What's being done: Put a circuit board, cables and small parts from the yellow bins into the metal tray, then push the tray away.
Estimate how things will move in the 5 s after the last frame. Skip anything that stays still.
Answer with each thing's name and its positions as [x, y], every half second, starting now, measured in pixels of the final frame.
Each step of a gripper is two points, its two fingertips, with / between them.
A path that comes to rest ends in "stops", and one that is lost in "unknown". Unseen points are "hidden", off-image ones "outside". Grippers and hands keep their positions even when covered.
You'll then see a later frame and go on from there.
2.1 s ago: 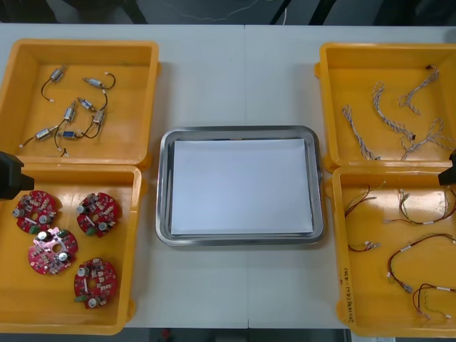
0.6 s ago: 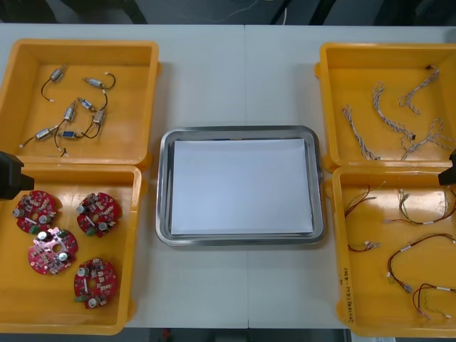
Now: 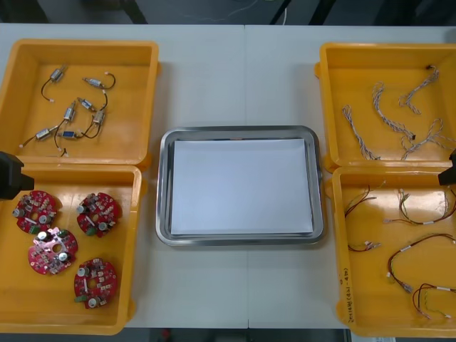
robot's left gripper: [30, 186]/[1, 189] [30, 186]/[1, 189] [30, 186]/[1, 189] [30, 186]/[1, 189] [30, 186]/[1, 189] [30, 186]/[1, 190] [30, 187]/[1, 191] [20, 207]/outside [24, 214]/outside [43, 215]/[21, 204] [52, 219]/[35, 203]
robot's right gripper: [439, 181]/outside [439, 181]/outside [439, 181]/outside [439, 181]/outside [439, 181]/outside [440, 181]/outside [445, 176]/outside [448, 179]/outside [439, 201]/outside [438, 229]/outside [428, 229]/[451, 249]

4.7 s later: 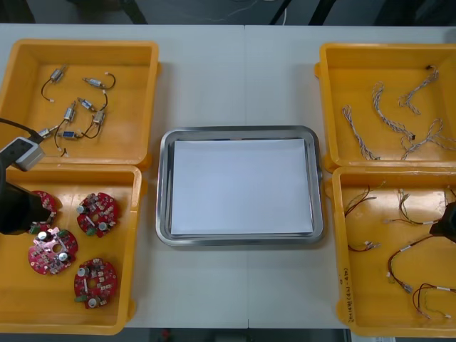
round red circuit board: [53, 251] [53, 251] [53, 251] [53, 251] [53, 251] [53, 251] [53, 251] [53, 251] [54, 254] [50, 252] [27, 236]
red and black cable: [415, 254] [415, 254] [415, 254] [415, 254] [415, 254] [415, 254] [415, 254] [415, 254] [415, 254] [420, 254] [442, 247]
robot's left gripper: [47, 215]/[25, 204] [57, 223]/[42, 206] [63, 239]/[51, 221] [71, 243]/[59, 226] [75, 243]/[64, 225] [76, 244]/[65, 226] [75, 244]/[64, 227] [73, 242]/[65, 229] [70, 237]/[68, 234] [68, 237]/[67, 234] [35, 215]/[33, 212]
robot's right gripper: [433, 232]/outside [426, 226]/[447, 247] [415, 228]/[432, 250] [403, 234]/[418, 255] [397, 235]/[412, 256] [393, 241]/[408, 262] [395, 238]/[409, 259] [394, 239]/[408, 260] [402, 250]/[403, 252] [406, 250]/[406, 250] [444, 253]/[445, 253]

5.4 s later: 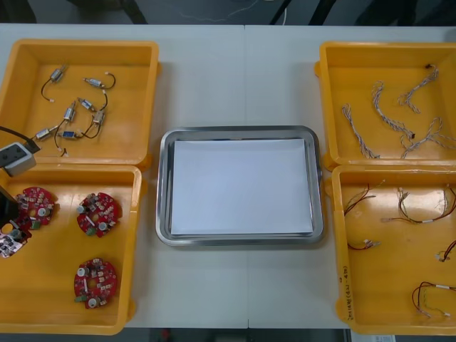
round red circuit board: [5, 232] [44, 225] [83, 217] [123, 209] [167, 202] [179, 206] [190, 209] [193, 210] stops
red and black cable: [455, 229] [452, 202] [447, 174] [443, 146] [398, 140] [383, 147] [369, 155] [359, 157] [349, 157] [345, 157] [332, 158]
robot's left gripper: [15, 211]/[12, 209] [15, 217]/[13, 214] [53, 198]/[50, 195] [130, 187]/[128, 184] [178, 183]/[175, 180] [197, 189]/[195, 186] [202, 193]/[200, 190] [203, 194]/[200, 191] [210, 199]/[198, 186] [213, 197]/[197, 183] [192, 166]/[172, 155]
robot's right gripper: outside outside outside [438, 146]/[439, 146] [397, 148]/[398, 148] [382, 152]/[383, 151] [370, 168]/[371, 167] [356, 172]/[357, 171] [350, 167]/[350, 166] [350, 167]/[350, 166] [342, 170]/[343, 169]

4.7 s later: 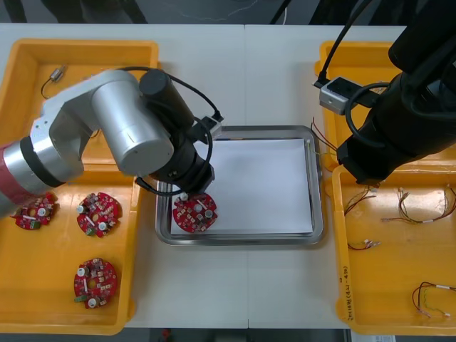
red and black cable: [345, 157] [323, 158] [282, 171] [275, 184] [267, 197] [265, 206] [266, 211] [262, 213] stops
robot's left gripper: [207, 186]/[189, 174] [176, 154]/[155, 143] [138, 123]/[113, 116] [97, 117]/[71, 114] [78, 121]/[52, 123] [64, 133]/[39, 137] [67, 137]/[42, 140] [74, 140]/[50, 142] [78, 145]/[54, 146] [82, 147]/[59, 148] [84, 153]/[60, 152]
robot's right gripper: [349, 168]/[350, 167] [327, 169]/[328, 169] [292, 180]/[292, 179] [280, 178]/[280, 177] [270, 195]/[270, 194] [273, 205]/[273, 205] [274, 215]/[274, 214] [267, 224]/[269, 201] [269, 211]/[272, 188] [276, 192]/[283, 170] [276, 139]/[292, 120]

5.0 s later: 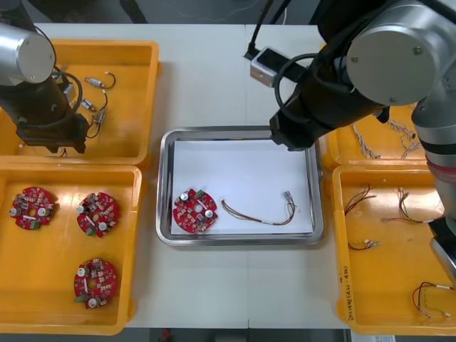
small blue solenoid with wire: [56, 156] [56, 154] [59, 153] [71, 151] [84, 147] [95, 141] [108, 134] [112, 133] [116, 137] stops
robot's left gripper: [84, 153]/[60, 152] [85, 156]/[62, 155] [74, 156]/[74, 156] [82, 150]/[81, 150] [95, 144]/[94, 144] [102, 138]/[101, 138] [115, 131]/[114, 131] [114, 127]/[114, 127] [124, 126]/[105, 128] [122, 125]/[102, 127] [105, 127]/[84, 126]
robot's right gripper: [276, 139]/[292, 120] [326, 105]/[347, 92] [382, 85]/[407, 79] [404, 99]/[431, 95] [406, 110]/[431, 107] [401, 101]/[425, 99] [397, 93]/[420, 91] [395, 99]/[416, 92] [394, 106]/[414, 99] [384, 104]/[403, 98] [376, 104]/[395, 98]

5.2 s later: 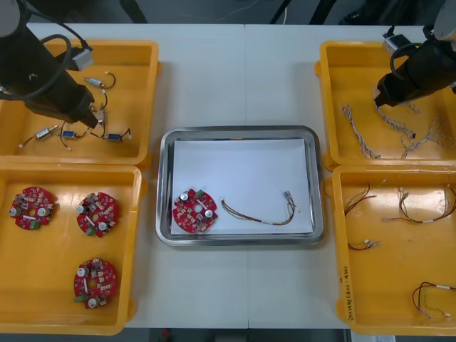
twisted white cable: [389, 115] [389, 115] [389, 115] [389, 115] [389, 114] [393, 106] [409, 92] [419, 75] [406, 79] [367, 84] [330, 115]
robot's left gripper: [95, 127]/[76, 123] [73, 117]/[54, 109] [57, 126]/[41, 116] [47, 128]/[35, 111] [42, 121]/[29, 104] [45, 132]/[32, 116] [50, 139]/[38, 124] [54, 144]/[41, 129] [55, 146]/[44, 132] [52, 142]/[49, 138] [48, 138]/[45, 133]
robot's right gripper: [376, 105]/[395, 99] [373, 112]/[391, 107] [370, 118]/[388, 113] [370, 117]/[384, 113] [375, 114]/[375, 113] [380, 104]/[381, 104] [401, 91]/[401, 91] [412, 81]/[412, 80] [398, 80]/[399, 79] [364, 84]/[365, 83] [321, 122]/[322, 121]

